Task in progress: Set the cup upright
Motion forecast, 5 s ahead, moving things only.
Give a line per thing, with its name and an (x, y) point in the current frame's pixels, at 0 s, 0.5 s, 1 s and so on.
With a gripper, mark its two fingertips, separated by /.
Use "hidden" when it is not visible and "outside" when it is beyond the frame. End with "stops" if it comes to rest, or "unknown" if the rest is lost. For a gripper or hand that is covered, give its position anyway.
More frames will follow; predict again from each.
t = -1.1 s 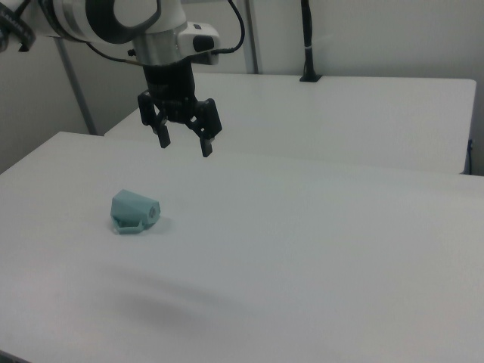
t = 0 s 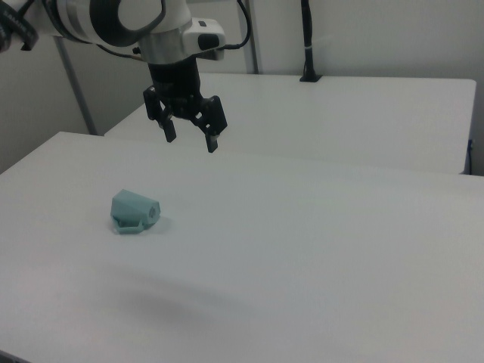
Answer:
gripper: (213, 149)/(175, 139) (178, 131)/(147, 123) (143, 124)/(119, 128) (121, 131)/(103, 136) (103, 141)/(90, 153) (105, 150)/(94, 165) (99, 168)/(90, 184) (107, 187)/(97, 204) (132, 181)/(123, 198) (135, 188)/(127, 204) (137, 196)/(130, 213)

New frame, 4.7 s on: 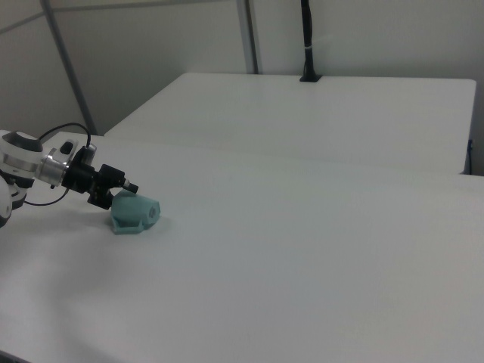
teal cup with handle: (135, 211) (135, 211) (135, 212) (135, 211) (133, 198) (131, 182) (143, 189) (164, 210) (185, 230) (185, 233) (184, 235)
gripper: (136, 190)/(128, 206) (136, 197)/(130, 213) (137, 197)/(133, 209) (136, 196)/(135, 200) (136, 197)/(135, 199) (131, 180)/(131, 181) (151, 159)/(150, 159) (189, 209)/(188, 208) (201, 233)/(200, 232) (199, 238)/(196, 236) (204, 231)/(185, 218)

